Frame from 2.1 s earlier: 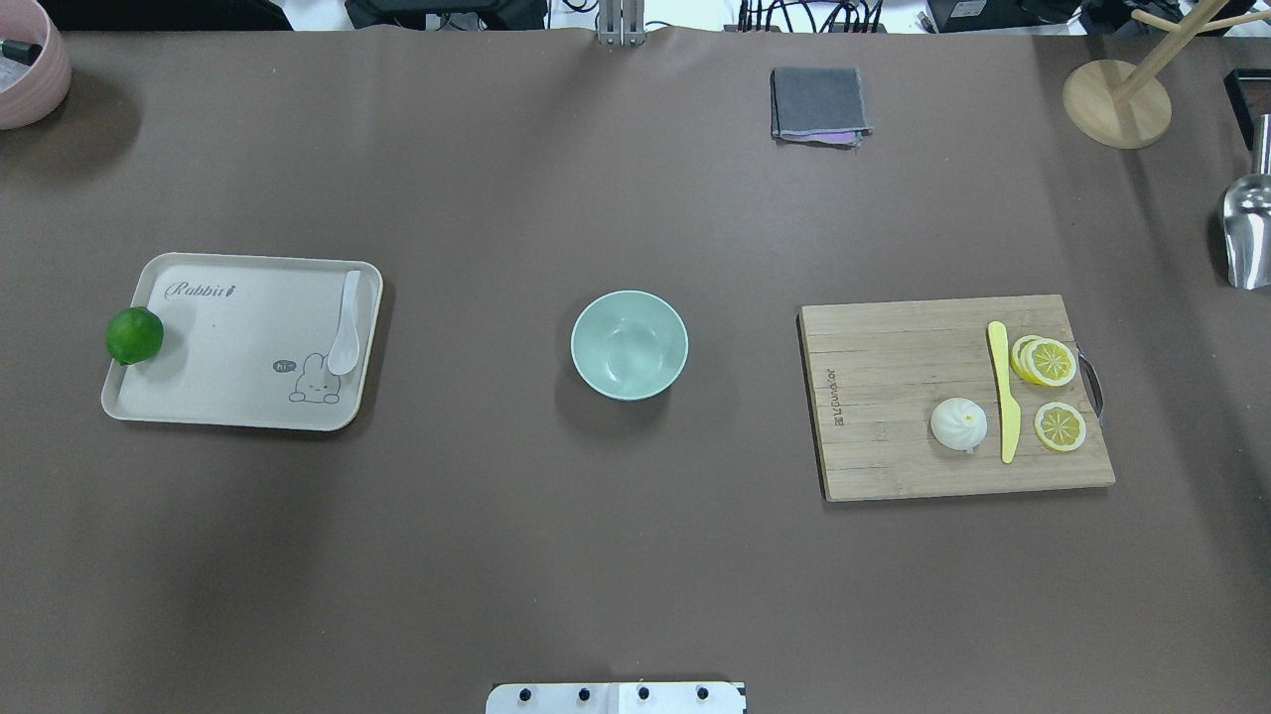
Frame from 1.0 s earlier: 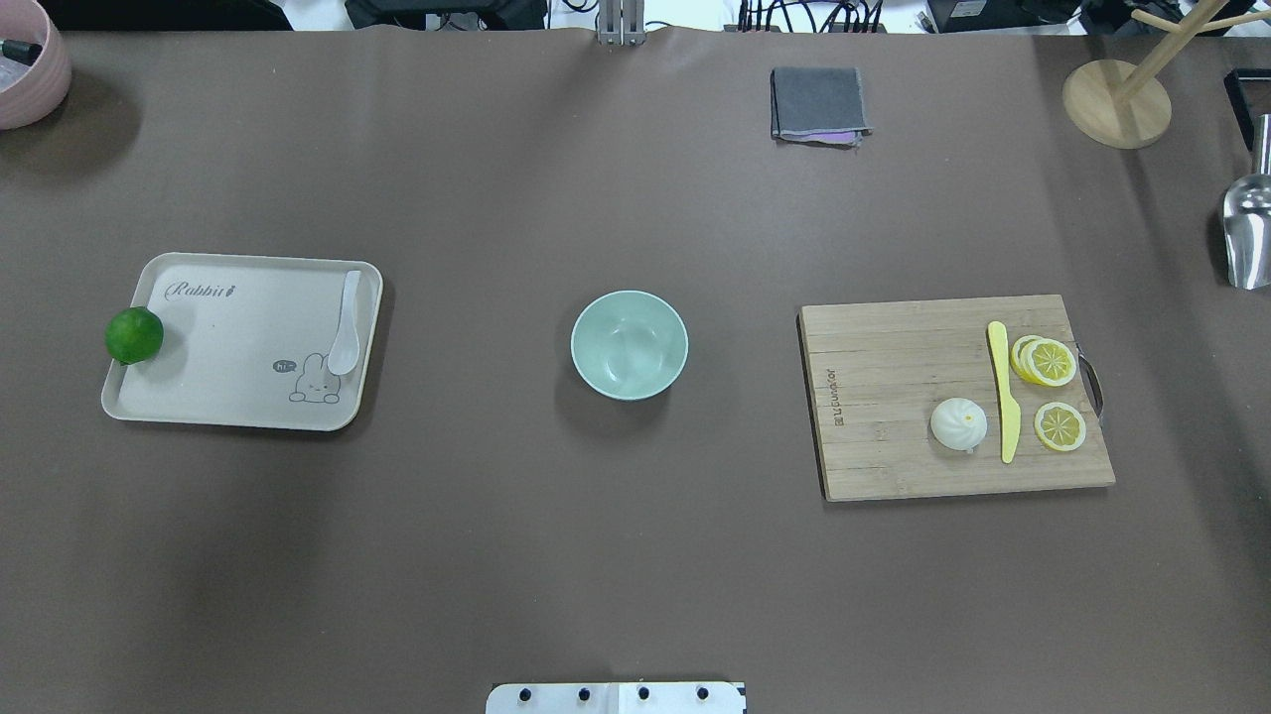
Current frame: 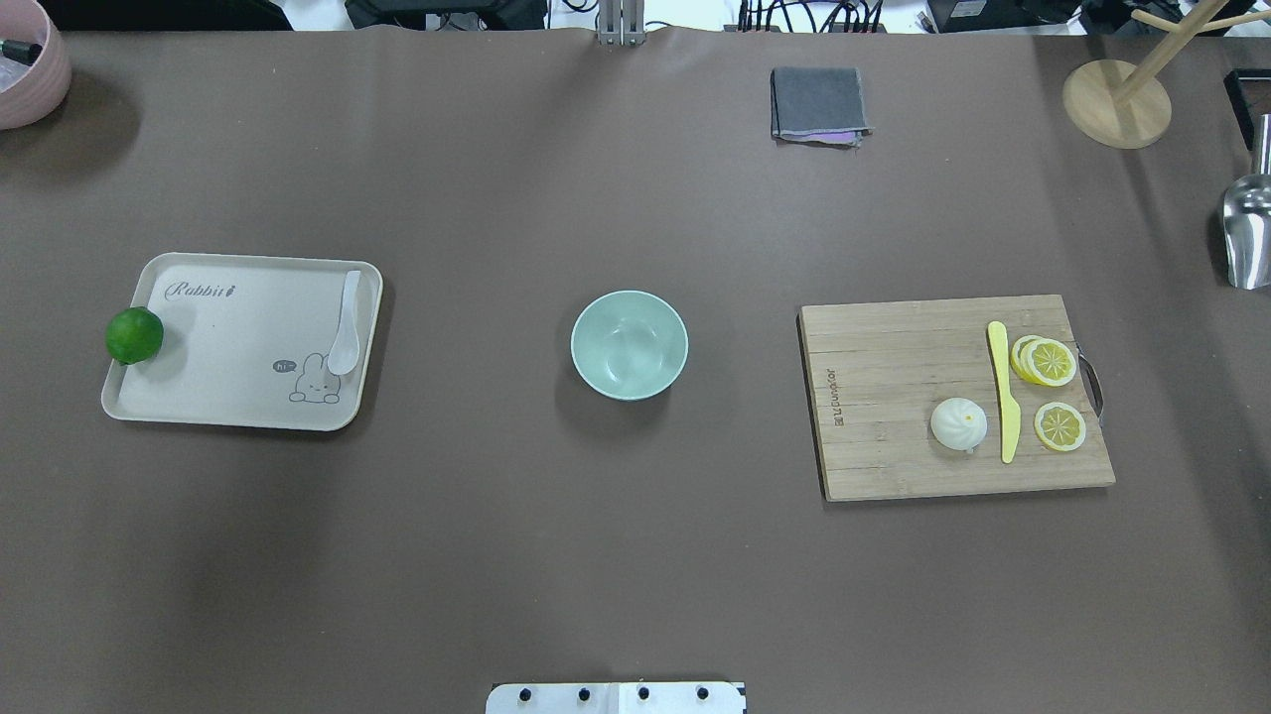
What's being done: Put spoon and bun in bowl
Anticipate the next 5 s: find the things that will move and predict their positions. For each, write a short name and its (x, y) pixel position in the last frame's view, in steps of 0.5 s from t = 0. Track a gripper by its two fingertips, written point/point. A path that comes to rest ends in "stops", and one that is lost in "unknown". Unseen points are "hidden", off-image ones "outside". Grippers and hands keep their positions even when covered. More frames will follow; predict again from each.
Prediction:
robot's left gripper: outside outside outside outside outside (125, 204)/(202, 209) (280, 258)/(352, 253) (334, 283)/(383, 281) (339, 287)/(380, 288) (331, 289)/(370, 292) (329, 293)/(364, 295)
robot's right gripper: outside outside outside outside outside outside (1252, 256)/outside (1208, 250)/outside (1185, 248)/(1252, 239) (1156, 244)/(1222, 236) (1140, 243)/(1206, 234)

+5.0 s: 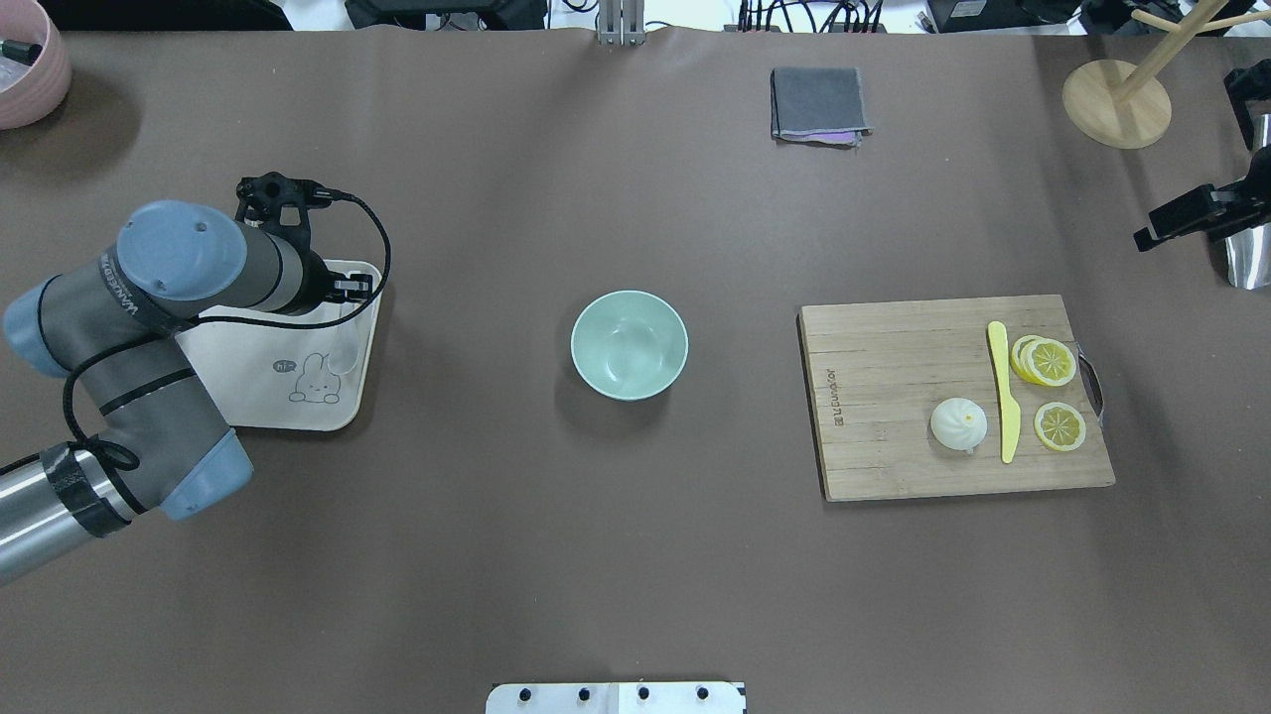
white ceramic spoon: (347, 325) (347, 325) (341, 323) (329, 302) (341, 274) (409, 234) (455, 218) (469, 218) (472, 220) (482, 217) (539, 216)
white steamed bun: (959, 424) (959, 424) (959, 424) (959, 424) (959, 424) (959, 424) (959, 424) (959, 424) (959, 424) (937, 423) (902, 388)
robot's left gripper: (329, 293)/(364, 295) (330, 298)/(365, 300) (336, 301)/(359, 302) (342, 290)/(353, 290) (339, 237)/(352, 237) (409, 195)/(421, 194) (454, 180)/(467, 178) (466, 183)/(479, 181) (468, 185)/(481, 183) (476, 182)/(488, 180) (528, 179)/(541, 176)
robot's right gripper: (1140, 243)/(1207, 234) (1134, 245)/(1200, 235) (1126, 248)/(1191, 237) (1107, 246)/(1173, 238) (1010, 273)/(1080, 269) (921, 313)/(993, 310) (907, 372)/(978, 367) (920, 410)/(993, 402) (923, 427)/(980, 419) (928, 424)/(940, 422) (895, 389)/(907, 388)

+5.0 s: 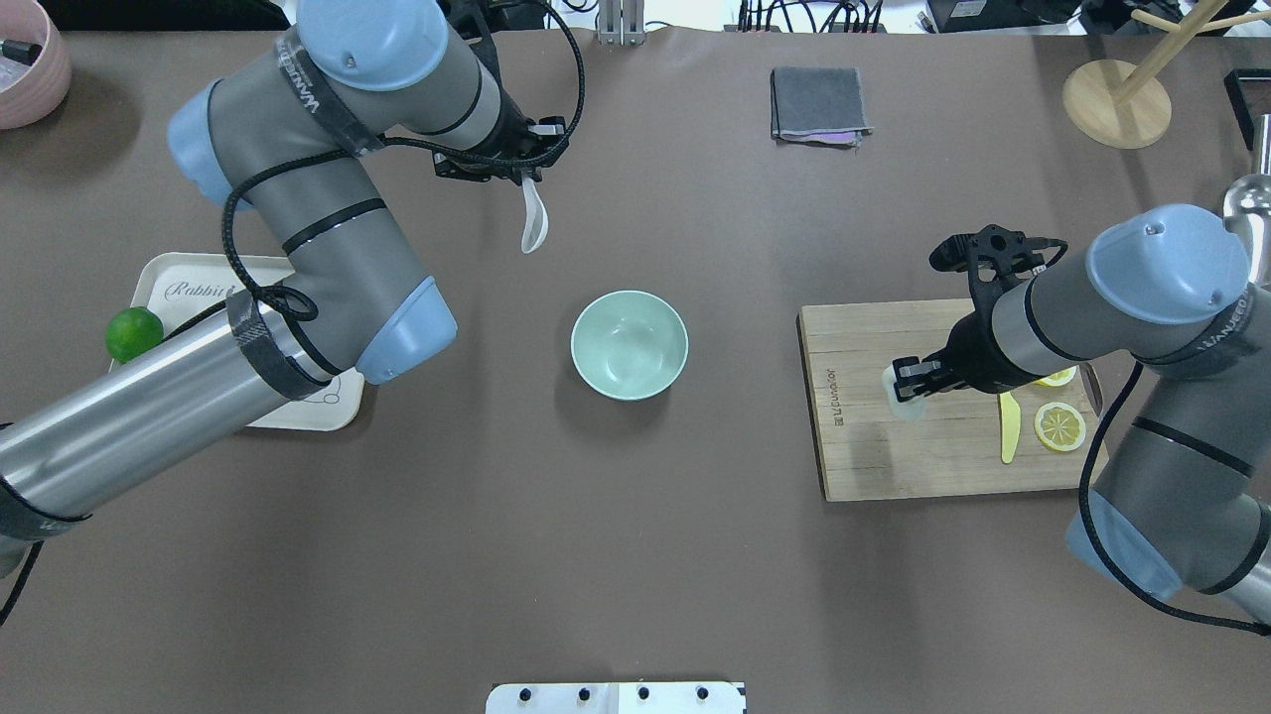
white ceramic spoon: (534, 210) (596, 284) (620, 329) stops
white steamed bun: (906, 391) (858, 352) (838, 314) (787, 294) (699, 284) (636, 309) (621, 338) (651, 355) stops
robot's left gripper: (524, 177)/(537, 175) (581, 242)/(593, 239) (609, 295)/(621, 292) (569, 264)/(626, 257) (400, 184)/(480, 193) (328, 173)/(405, 188) (326, 174)/(401, 190) (335, 173)/(409, 188) (329, 163)/(403, 179) (228, 140)/(306, 151) outside
robot's right gripper: (898, 392)/(910, 390) (852, 356)/(861, 355) (838, 314)/(847, 313) (797, 286)/(807, 285) (693, 276)/(703, 276) (636, 302)/(645, 302) (611, 331)/(649, 332) (633, 299)/(713, 299) (799, 290)/(880, 277) (990, 252)/(1078, 237) (1230, 260)/outside

